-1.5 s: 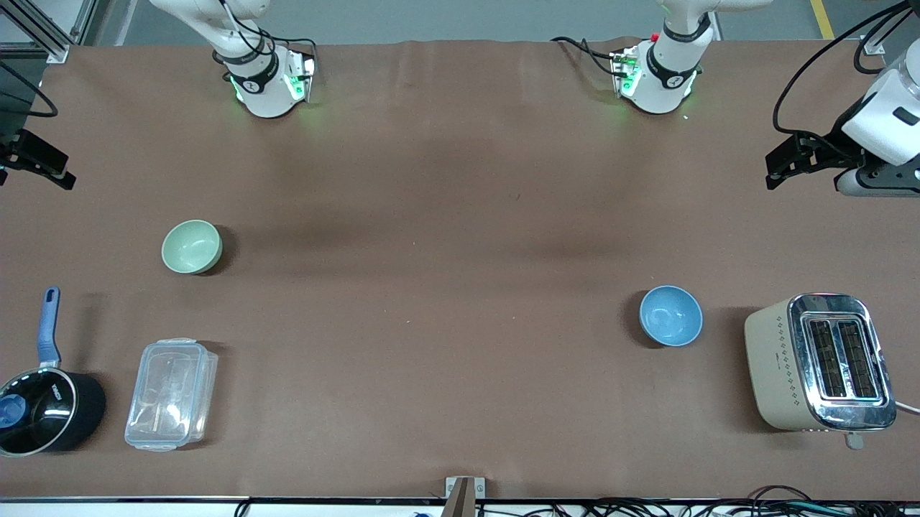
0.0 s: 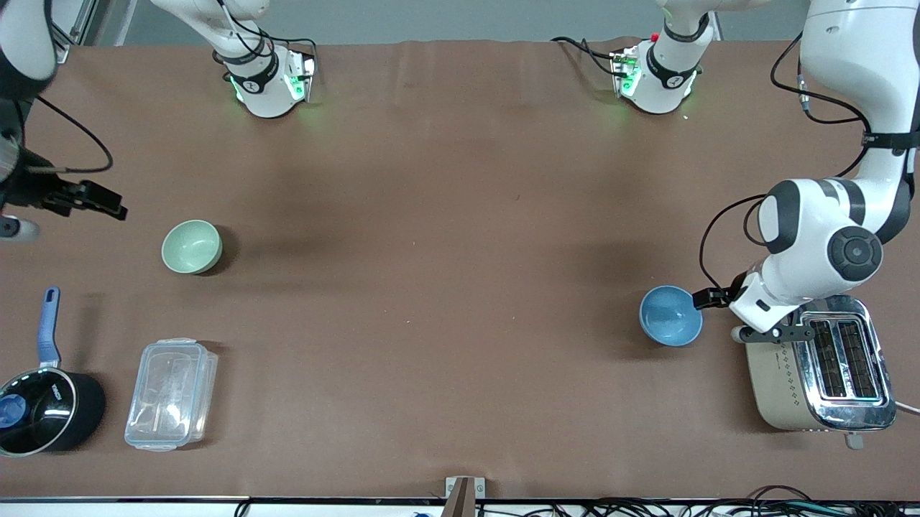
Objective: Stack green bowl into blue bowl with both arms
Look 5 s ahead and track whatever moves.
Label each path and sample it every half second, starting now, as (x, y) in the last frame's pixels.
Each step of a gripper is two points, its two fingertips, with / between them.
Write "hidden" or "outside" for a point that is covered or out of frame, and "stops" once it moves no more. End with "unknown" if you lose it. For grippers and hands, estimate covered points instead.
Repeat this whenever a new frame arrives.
green bowl: (191, 247) (191, 247) (193, 247) (197, 247) (210, 246) (224, 245) (301, 252) (385, 262) (433, 265) (443, 266) (441, 270)
blue bowl: (670, 316) (670, 316) (657, 318) (622, 324) (544, 302) (464, 280) (436, 273) stops
robot's left gripper: (700, 306)/(741, 305) (691, 310)/(713, 309) (689, 312)/(694, 312) (650, 317)/(653, 316) (537, 283)/(539, 283) (464, 262)/(466, 262) (459, 275)/(472, 270) (565, 316)/(608, 300) (729, 317)/(780, 307) (803, 257)/(864, 252) (816, 200)/(882, 200)
robot's right gripper: (72, 212)/(123, 215) (129, 230)/(170, 234) (150, 245)/(180, 246) (178, 249)/(194, 248) (186, 245)/(187, 245) (182, 241)/(183, 241) (280, 248)/(281, 249) (371, 261)/(372, 261) (418, 257)/(420, 257) (421, 260)/(422, 261) (417, 266)/(420, 266)

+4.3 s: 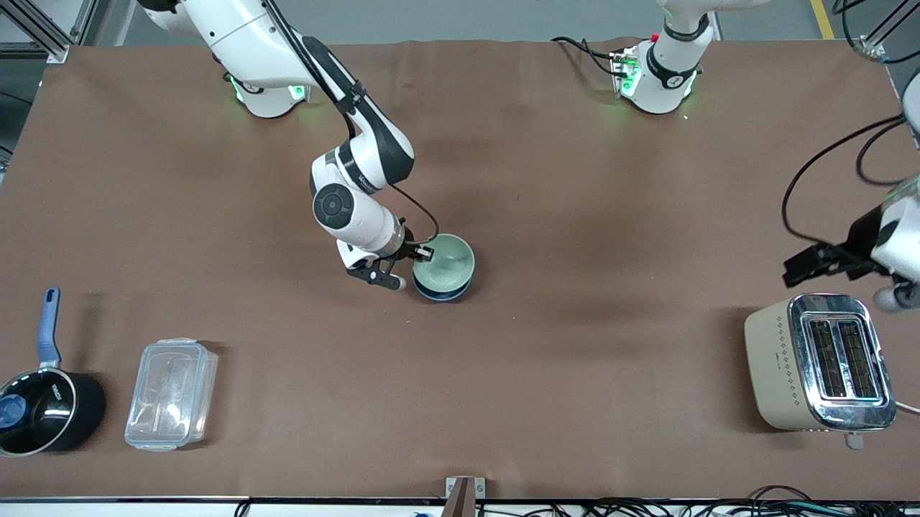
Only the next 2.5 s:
robot's left gripper: (785, 286)/(842, 279) (817, 216)/(883, 216) (803, 180)/(868, 181) (792, 173)/(855, 175) (772, 174)/(834, 178) (772, 177)/(834, 180)
robot's right gripper: (420, 257)/(421, 258) (419, 265)/(421, 265) (417, 266)/(421, 267) (410, 262)/(424, 267) (388, 261)/(408, 268) (265, 279)/(294, 293)

